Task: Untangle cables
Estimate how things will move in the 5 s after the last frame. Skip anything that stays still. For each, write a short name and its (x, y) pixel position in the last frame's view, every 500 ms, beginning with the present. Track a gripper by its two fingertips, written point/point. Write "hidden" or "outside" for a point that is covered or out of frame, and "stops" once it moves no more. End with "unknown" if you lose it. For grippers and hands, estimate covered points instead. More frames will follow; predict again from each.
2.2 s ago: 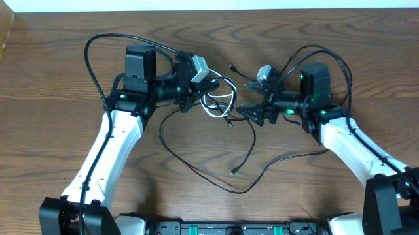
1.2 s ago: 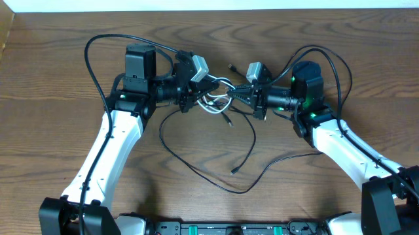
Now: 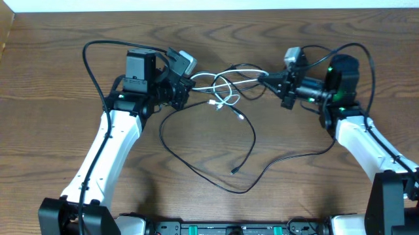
white cable: (226, 86) (226, 84) (187, 98) (194, 97) (208, 103) (212, 100) (217, 97) (221, 95) (203, 87) (189, 81) (189, 79)
short black cable: (232, 86) (226, 82) (181, 88) (200, 93) (207, 98) (213, 95) (219, 91) (225, 88) (203, 85) (185, 83) (184, 85)
robot's left gripper: (191, 83)/(192, 83) (179, 80)/(181, 80) (174, 77)/(175, 78) (190, 77)/(191, 77) (211, 85)/(211, 86) (222, 91)/(222, 91) (218, 88)/(219, 89) (165, 85)/(167, 85) (140, 87)/(141, 87) (144, 86)/(145, 85) (146, 87)/(151, 86)
robot's right gripper: (261, 77)/(261, 77) (274, 83)/(274, 83) (284, 85)/(292, 85) (247, 97)/(253, 84) (229, 113)/(235, 88) (238, 106)/(242, 94) (242, 105)/(242, 105) (278, 88)/(278, 88) (300, 89)/(300, 89) (288, 89)/(297, 89) (265, 96)/(286, 91)

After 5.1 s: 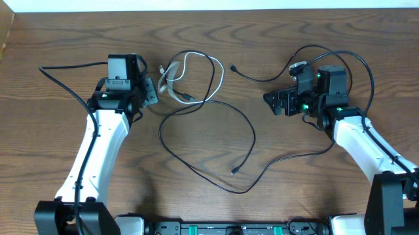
white cable: (189, 79) (191, 78) (191, 78) (191, 78) (192, 78) (194, 78) (196, 78) (198, 78) (198, 79) (198, 79) (202, 79)
short black cable: (183, 86) (175, 90) (175, 90) (176, 90) (177, 90) (185, 85) (190, 80) (195, 76) (195, 75) (196, 73) (220, 54)
robot's left gripper: (140, 92)/(145, 91) (123, 104)/(145, 100) (122, 110)/(152, 104) (130, 116)/(159, 111) (149, 115)/(150, 115) (180, 73)/(181, 73) (181, 70)/(182, 70) (181, 69)/(181, 69) (180, 69)/(181, 69) (180, 70)/(181, 70) (165, 84)/(186, 78)
robot's right gripper: (265, 96)/(287, 91) (264, 95)/(287, 93) (251, 99)/(275, 98) (251, 99)/(275, 99) (253, 99)/(275, 98) (246, 85)/(265, 91) (233, 90)/(249, 96) (206, 113)/(226, 94) (197, 103)/(212, 85) (204, 94)/(204, 94) (240, 45)/(240, 45)

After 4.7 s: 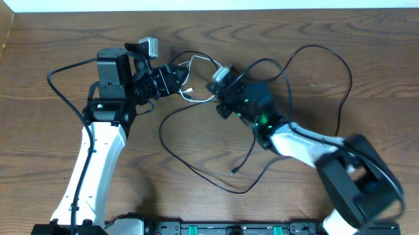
white cable: (198, 79) (204, 80) (232, 86) (256, 95) (275, 103) stops
short black cable: (198, 72) (234, 42) (317, 34) (339, 60) (357, 81) (360, 73) (385, 98) (407, 140) (412, 159) (396, 150) (389, 149)
robot's left gripper: (174, 72)/(188, 70) (160, 91)/(182, 84) (152, 105)/(176, 96) stops
robot's right gripper: (208, 84)/(208, 84) (281, 25)/(281, 25) (392, 6)/(392, 6) outside outside outside outside outside outside outside outside

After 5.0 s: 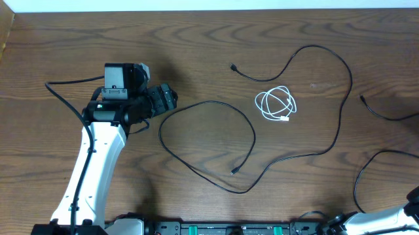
short black cable: (389, 149) (389, 149) (389, 149) (389, 149) (390, 150) (391, 151) (391, 151) (391, 151) (391, 151) (393, 145) (396, 136)
robot's right gripper: outside outside (391, 107)/(412, 131) (352, 129)/(373, 153) (339, 148)/(358, 171) (341, 137)/(360, 159) (351, 146)/(374, 170) (366, 151)/(394, 174) (356, 161)/(382, 183) (366, 169)/(366, 169) (381, 151)/(381, 151)

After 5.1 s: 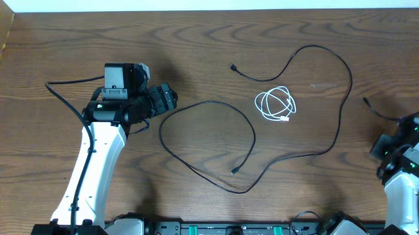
short black cable: (397, 134) (396, 114) (395, 95) (395, 76) stops
robot's right gripper: (391, 142)/(391, 142) outside outside outside outside (418, 129)/outside outside (416, 86)/outside (389, 70)/(413, 83) (374, 62)/(389, 82) (384, 34)/(402, 55)

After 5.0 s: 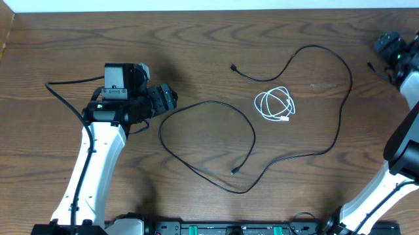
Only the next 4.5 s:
short black cable: (395, 77) (395, 77) (395, 77) (394, 76) (394, 75) (394, 75) (394, 75) (394, 75) (394, 79) (413, 131)
robot's right gripper: (384, 34)/(402, 55) (387, 43)/(410, 64) (377, 60)/(397, 79) (383, 71)/(400, 91) (383, 63)/(399, 85) (375, 44)/(391, 65) (378, 36)/(394, 59) (378, 42)/(393, 66) (384, 55)/(398, 79) outside

